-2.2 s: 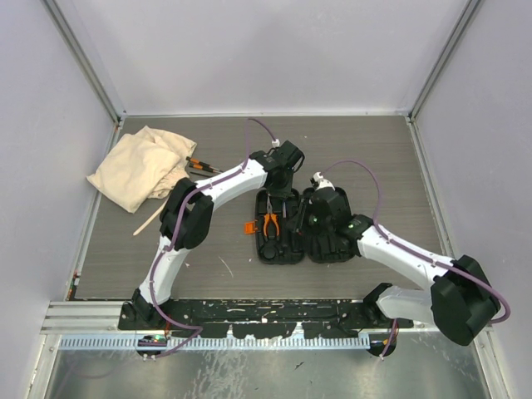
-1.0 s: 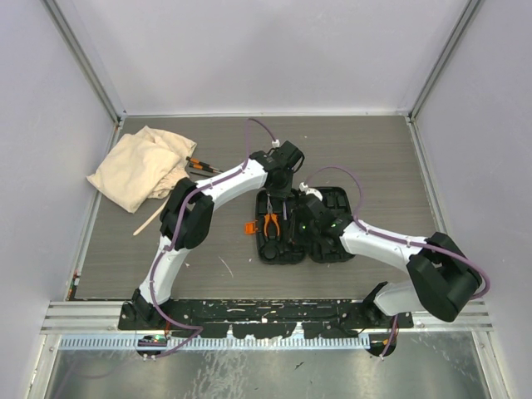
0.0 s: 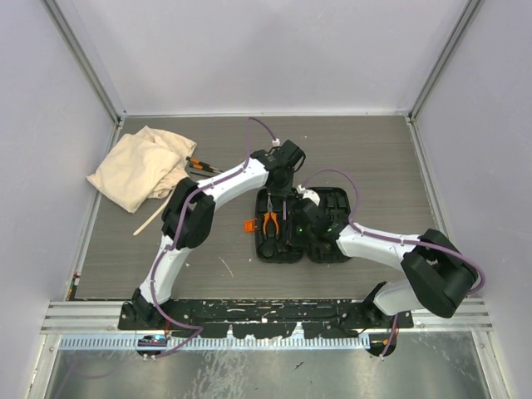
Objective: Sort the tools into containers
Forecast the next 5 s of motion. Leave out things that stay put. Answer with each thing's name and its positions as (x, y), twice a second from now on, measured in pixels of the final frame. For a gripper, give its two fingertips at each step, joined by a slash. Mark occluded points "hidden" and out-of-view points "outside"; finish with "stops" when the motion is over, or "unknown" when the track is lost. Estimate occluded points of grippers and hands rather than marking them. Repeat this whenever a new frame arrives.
black tool case: (303, 225) (303, 225) (303, 225) (304, 225) (305, 227) (309, 231) (312, 234) (310, 233) (303, 233) stops
orange-handled pliers: (270, 218) (270, 218) (270, 218) (270, 218) (272, 220) (276, 224) (278, 227) (275, 226) (269, 223) stops
small claw hammer: (285, 223) (285, 223) (285, 223) (285, 223) (287, 225) (290, 229) (292, 232) (289, 231) (283, 229) stops
robot's left gripper: (284, 199)/(285, 199) (285, 201)/(285, 201) (284, 202)/(285, 202) (285, 202)/(286, 202) (287, 205)/(288, 205) (288, 210)/(293, 211) (265, 192)/(275, 193) (207, 206)/(218, 204) (191, 205)/(203, 202) (193, 195)/(205, 191) (190, 192)/(203, 187)
robot's right gripper: (284, 238)/(288, 239) (285, 239)/(288, 239) (285, 239)/(288, 239) (286, 240)/(290, 240) (290, 242)/(293, 242) (290, 235)/(294, 235) (312, 235)/(318, 236) (313, 235)/(322, 236) (303, 235)/(310, 235) (311, 224)/(320, 224) (312, 235)/(321, 236)

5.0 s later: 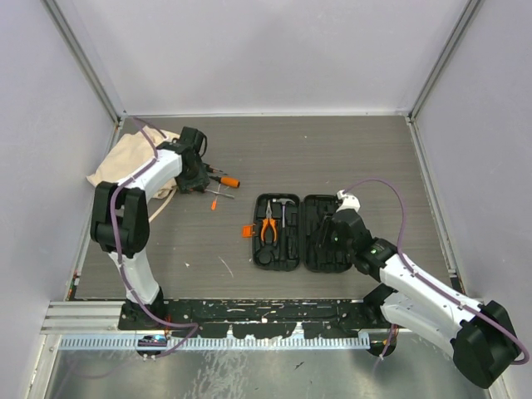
black and orange screwdriver: (206, 190) (206, 190) (206, 190) (204, 193) (201, 197) (216, 203) (251, 211) (271, 214) (282, 212) (283, 212) (279, 218)
robot's left gripper: (190, 192)/(203, 187) (193, 192)/(205, 185) (198, 192)/(205, 187) (197, 196)/(203, 193) (194, 199)/(200, 195) (212, 201)/(219, 199) (252, 203)/(258, 203) (276, 209)/(283, 210) (277, 208)/(284, 209) (248, 188)/(264, 190) (219, 188)/(239, 191)
robot's right gripper: (312, 235)/(321, 236) (310, 239)/(319, 240) (310, 241)/(318, 242) (310, 241)/(318, 242) (311, 239)/(320, 240) (301, 230)/(310, 230) (279, 226)/(287, 222) (276, 225)/(279, 224) (279, 225)/(279, 225) (295, 210)/(295, 210) (296, 206)/(296, 206)

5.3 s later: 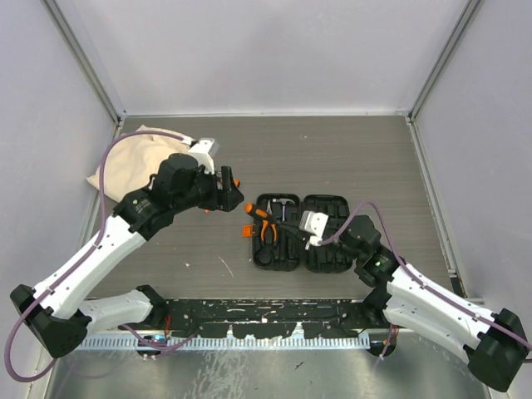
black and orange screwdriver: (277, 221) (279, 224) (283, 223) (282, 223) (278, 219) (273, 211) (279, 206) (288, 208) (296, 212) (309, 217) (322, 224)
robot's left gripper: (222, 193)/(243, 196) (248, 206)/(264, 214) (264, 227)/(276, 236) (266, 232)/(272, 237) (263, 227)/(269, 232) (258, 219)/(266, 223) (266, 216)/(274, 219) (274, 221)/(281, 224) (277, 227)/(285, 231) (264, 217)/(281, 224) (257, 220)/(276, 226)
robot's right gripper: (282, 222)/(282, 222) (289, 223)/(289, 223) (291, 218)/(291, 218) (292, 218)/(292, 217) (290, 225)/(290, 215) (298, 206)/(307, 199) (295, 199)/(302, 204) (289, 203)/(290, 207) (292, 202)/(292, 202) (311, 204)/(311, 204) (325, 214)/(326, 214)

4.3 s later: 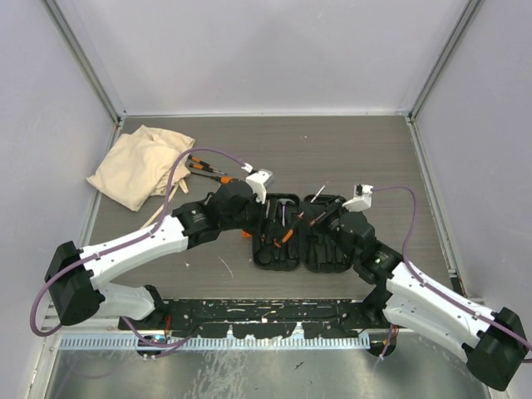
black tool case: (303, 233) (303, 233) (303, 233) (303, 233) (303, 233) (303, 233) (303, 233) (303, 233) (286, 234) (268, 235) (265, 235)
black and orange screwdriver: (302, 214) (319, 221) (321, 227) (318, 231) (314, 235) (312, 236) (312, 238) (312, 238) (295, 238) (277, 239) (274, 239)
orange-handled pliers: (269, 223) (269, 223) (269, 223) (269, 223) (269, 223) (269, 223) (269, 223) (269, 223) (253, 224) (234, 226) (232, 226)
small claw hammer: (283, 229) (283, 229) (283, 229) (283, 229) (283, 229) (283, 229) (283, 229) (283, 229) (268, 230) (249, 232) (247, 232)
robot's left gripper: (269, 222)/(284, 229) (258, 218)/(277, 225) (257, 221)/(276, 227) (259, 222)/(277, 228) (259, 222)/(277, 227) (259, 222)/(277, 227) (259, 223)/(277, 229) (256, 222)/(274, 228) (250, 223)/(269, 229) (248, 223)/(266, 229) (242, 222)/(261, 227)
robot's right gripper: (303, 204)/(303, 204) (320, 209)/(321, 209) (323, 218)/(323, 218) (314, 224)/(315, 224) (312, 227)/(312, 227) (309, 226)/(317, 227) (332, 224)/(342, 225) (341, 219)/(360, 223) (329, 220)/(344, 222) (304, 225)/(318, 225) (311, 211)/(326, 213)

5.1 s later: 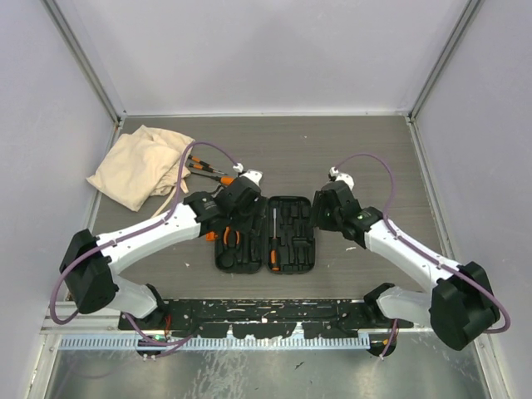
orange-handled pliers: (232, 226) (232, 226) (228, 229) (223, 233) (226, 234) (227, 235) stops
robot's left gripper: (242, 222)/(261, 227) (245, 222)/(263, 227) (242, 221)/(261, 225) (241, 220)/(259, 224) (242, 223)/(260, 226) (248, 214)/(266, 215) (257, 211)/(270, 210) (259, 210)/(268, 210) (250, 213)/(262, 212) (249, 213)/(261, 212) (258, 209)/(266, 208)
robot's right gripper: (310, 219)/(323, 221) (312, 244)/(317, 245) (310, 238)/(312, 238) (303, 229)/(305, 229) (308, 227)/(310, 227) (316, 217)/(326, 215) (306, 226)/(315, 226) (288, 236)/(296, 235) (276, 245)/(283, 243) stops

